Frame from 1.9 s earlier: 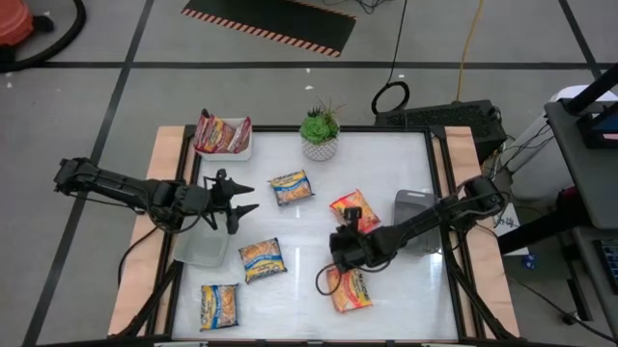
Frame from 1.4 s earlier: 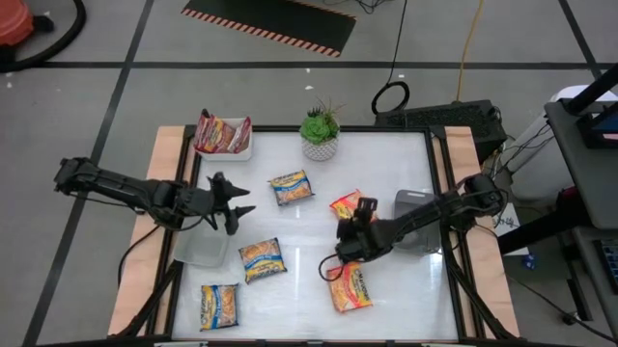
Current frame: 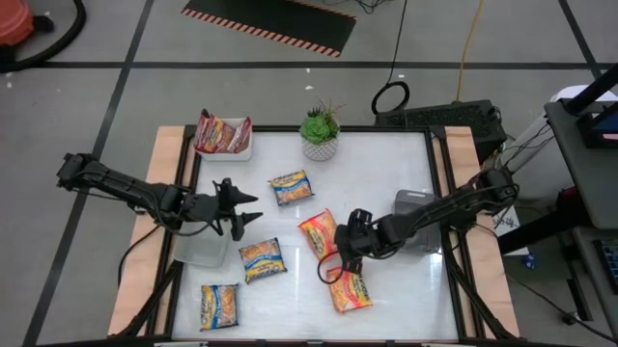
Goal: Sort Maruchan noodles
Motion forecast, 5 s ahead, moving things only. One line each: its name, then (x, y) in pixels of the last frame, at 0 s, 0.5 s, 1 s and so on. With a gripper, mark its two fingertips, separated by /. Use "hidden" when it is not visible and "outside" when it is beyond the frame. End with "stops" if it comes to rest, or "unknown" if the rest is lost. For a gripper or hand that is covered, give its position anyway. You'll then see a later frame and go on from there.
orange Maruchan noodle packet: (323, 234) (323, 234) (320, 232) (314, 230) (307, 219) (315, 224) (313, 241) (308, 241) (306, 235) (316, 245) (319, 247)
robot's left gripper: (258, 199)/(263, 213) (260, 199)/(265, 213) (261, 197)/(265, 212) (261, 197)/(265, 212) (271, 205)/(275, 220) (293, 241)/(287, 255) (293, 245)/(284, 250) (295, 245)/(288, 249) (297, 238)/(291, 244) (297, 232)/(291, 242) (297, 244)/(289, 246)
robot's right gripper: (341, 248)/(345, 234) (345, 250)/(348, 237) (337, 240)/(338, 235) (322, 233)/(322, 233) (314, 222)/(314, 222) (328, 228)/(328, 228) (326, 258)/(326, 258) (318, 247)/(318, 247) (311, 242)/(311, 242) (320, 253)/(320, 253) (330, 256)/(330, 256)

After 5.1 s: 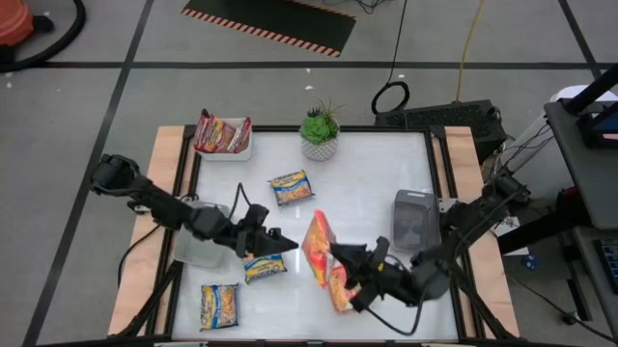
orange Maruchan noodle packet: (319, 247) (312, 228) (309, 208) (308, 203) (295, 202) (293, 200) (294, 204) (299, 211) (303, 216) (305, 226) (307, 237)
robot's left gripper: (298, 246)/(290, 249) (298, 227)/(289, 230) (302, 218)/(290, 226) (309, 213)/(302, 222) (304, 206)/(294, 215) (298, 207)/(286, 216) (295, 203)/(282, 213) (294, 206)/(281, 216) (298, 208)/(288, 219) (298, 215)/(287, 227) (305, 218)/(297, 229)
robot's right gripper: (328, 247)/(328, 247) (328, 225)/(328, 225) (323, 201)/(323, 201) (329, 201)/(329, 201) (320, 202)/(320, 202) (319, 203)/(319, 203) (322, 211)/(322, 211) (325, 223)/(325, 223) (325, 229)/(325, 229) (326, 247)/(326, 247) (320, 254)/(320, 254)

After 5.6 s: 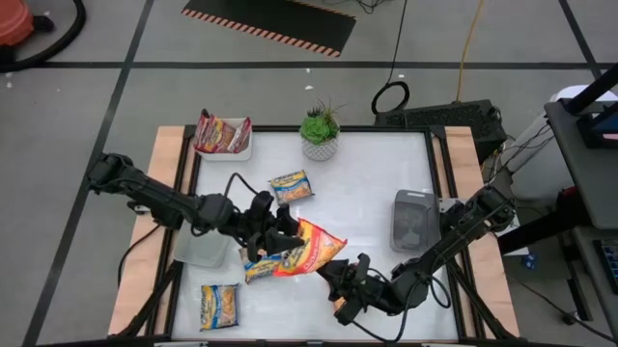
orange Maruchan noodle packet: (309, 250) (310, 252) (311, 253) (314, 251) (317, 246) (314, 237) (309, 239) (316, 254) stops
robot's left gripper: (312, 234)/(304, 246) (308, 243)/(304, 249) (308, 243)/(304, 249) (307, 244)/(304, 249) (309, 238)/(306, 242) (312, 223)/(310, 227) (314, 226)/(314, 227) (300, 252)/(300, 252) (293, 263)/(293, 263) (279, 269)/(279, 270) (272, 269)/(272, 269)
robot's right gripper: (311, 258)/(311, 258) (311, 257)/(311, 257) (314, 260)/(317, 254) (318, 265)/(323, 257) (324, 258)/(330, 249) (335, 253)/(344, 244) (342, 269)/(350, 259) (345, 277)/(353, 266) (293, 272)/(296, 259) (314, 255)/(313, 244) (324, 258)/(319, 246)

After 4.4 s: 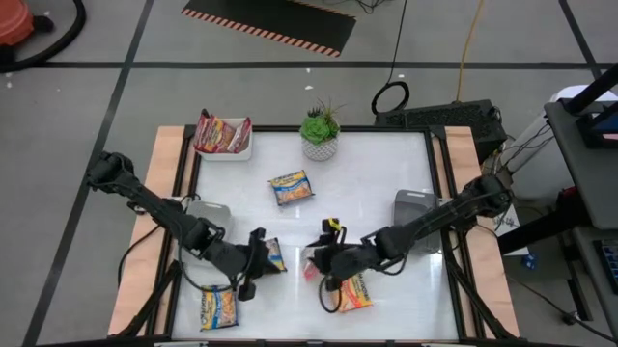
orange Maruchan noodle packet: (316, 255) (316, 255) (312, 251) (321, 244) (351, 232) (382, 220) (404, 213) (413, 213) (413, 211) stops
robot's left gripper: (280, 271)/(280, 271) (273, 270)/(273, 270) (277, 263)/(277, 263) (284, 253)/(284, 253) (279, 260)/(279, 260) (280, 262)/(280, 263) (282, 264)/(282, 264) (281, 272)/(281, 273) stops
robot's right gripper: (306, 257)/(306, 246) (324, 259)/(320, 247) (322, 250)/(316, 241) (314, 247)/(314, 246) (316, 236)/(316, 236) (376, 210)/(376, 210) (414, 209)/(414, 209) (432, 215)/(432, 215) (421, 209)/(421, 209) (425, 204)/(425, 204) (421, 199)/(426, 194)

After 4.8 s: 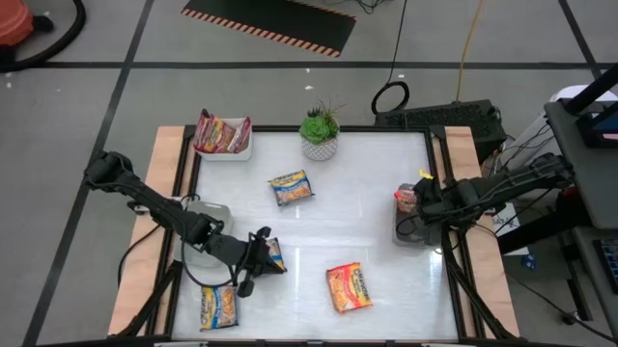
orange Maruchan noodle packet: (413, 205) (411, 208) (410, 211) (409, 213) (409, 213) (409, 213) (411, 210) (411, 200) (411, 190) (411, 182) (411, 192)
dark gray plastic container: (417, 216) (417, 215) (417, 215) (417, 215) (417, 215) (417, 215) (417, 214) (416, 205) (415, 197) stops
robot's left gripper: (283, 272)/(283, 272) (282, 272)/(282, 273) (276, 278)/(276, 278) (275, 281)/(275, 281) (277, 281)/(277, 281) (277, 280)/(277, 280) (277, 280)/(277, 280) (277, 280)/(277, 280) (276, 281)/(276, 281) stops
robot's right gripper: (420, 200)/(422, 197) (419, 200)/(424, 194) (396, 220)/(399, 213) (410, 226)/(411, 223) (420, 209)/(421, 207) (404, 220)/(405, 218) (415, 223)/(415, 223) (419, 200)/(419, 200) (421, 181)/(421, 181) (431, 168)/(431, 168) (421, 149)/(421, 149)

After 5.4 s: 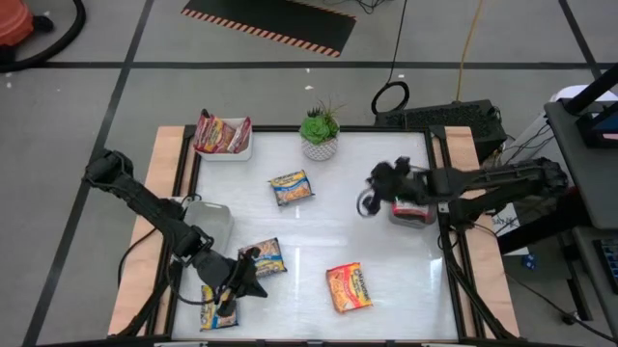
orange Maruchan noodle packet: (349, 287) (349, 287) (349, 287) (349, 287) (349, 287) (349, 287) (349, 287) (348, 287) (347, 285) (341, 280) (336, 274)
robot's left gripper: (267, 296)/(267, 296) (267, 294)/(267, 294) (271, 287)/(271, 287) (272, 283)/(272, 284) (271, 297)/(271, 298) (268, 302)/(268, 302) (269, 300)/(269, 301) (272, 296)/(272, 296) (272, 296)/(272, 296) (271, 294)/(271, 294) (277, 292)/(277, 293)
robot's right gripper: (367, 178)/(367, 178) (347, 242)/(347, 242) (351, 284)/(352, 282) (360, 308)/(360, 306) (375, 313)/(376, 311) (377, 315)/(378, 310) (369, 312)/(373, 301) (366, 307)/(370, 299) (371, 294)/(371, 293) (364, 283)/(364, 283) (343, 277)/(343, 277)

